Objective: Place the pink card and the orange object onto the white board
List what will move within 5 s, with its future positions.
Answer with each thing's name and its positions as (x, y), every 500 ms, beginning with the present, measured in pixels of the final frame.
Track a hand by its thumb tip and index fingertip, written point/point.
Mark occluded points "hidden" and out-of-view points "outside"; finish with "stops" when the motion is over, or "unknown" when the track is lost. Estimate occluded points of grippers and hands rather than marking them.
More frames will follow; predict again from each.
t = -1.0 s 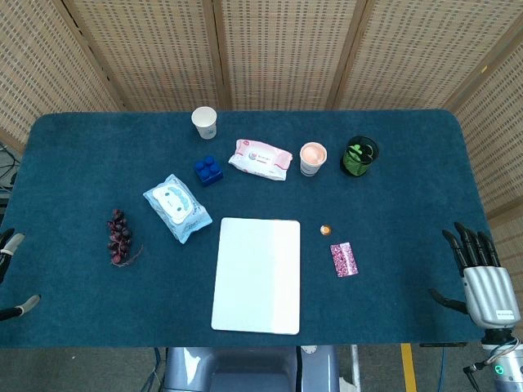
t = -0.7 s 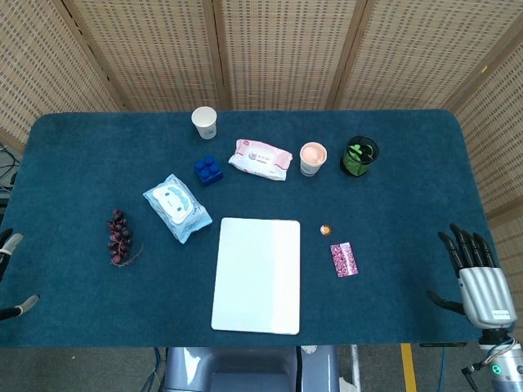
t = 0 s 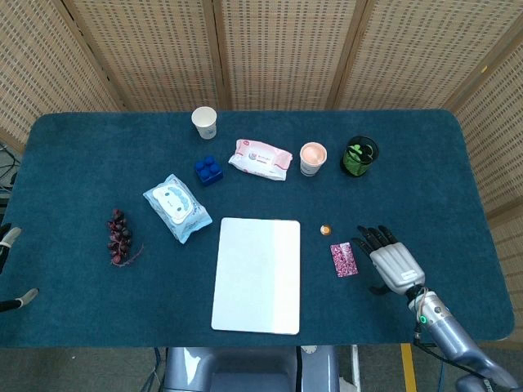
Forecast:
pink patterned card: (344, 260) (344, 260) (344, 260) (344, 260) (344, 260) (343, 258) (335, 260) (295, 259) (261, 270) stops
right robot hand: (369, 288)/(352, 238) (358, 275)/(343, 237) (352, 276)/(338, 240) (349, 276)/(336, 241) (348, 276)/(336, 242) (347, 275)/(335, 240) (342, 277)/(327, 241) (303, 277)/(286, 239) (273, 282)/(258, 244) (299, 260)/(288, 220) (319, 246)/(312, 212)

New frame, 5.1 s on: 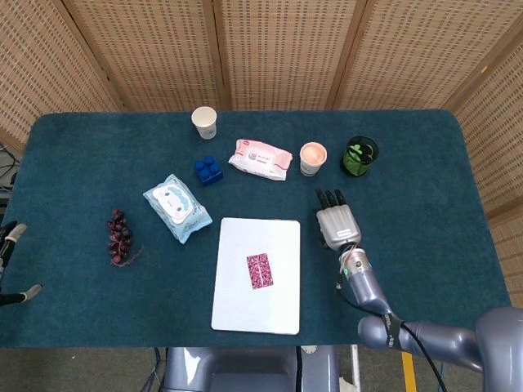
small round orange object: hidden (325, 230) (325, 230) (324, 231) (321, 230) (316, 230) (306, 233) (293, 240) (262, 260) (257, 265) (260, 266)
right robot hand: (323, 243)/(316, 211) (324, 238)/(321, 218) (328, 237)/(325, 222) (328, 237)/(325, 224) (325, 237)/(321, 224) (320, 237)/(316, 224) (310, 239)/(307, 227) (296, 246)/(294, 232) (268, 266)/(264, 251) (263, 270)/(257, 255) (269, 273)/(256, 238)

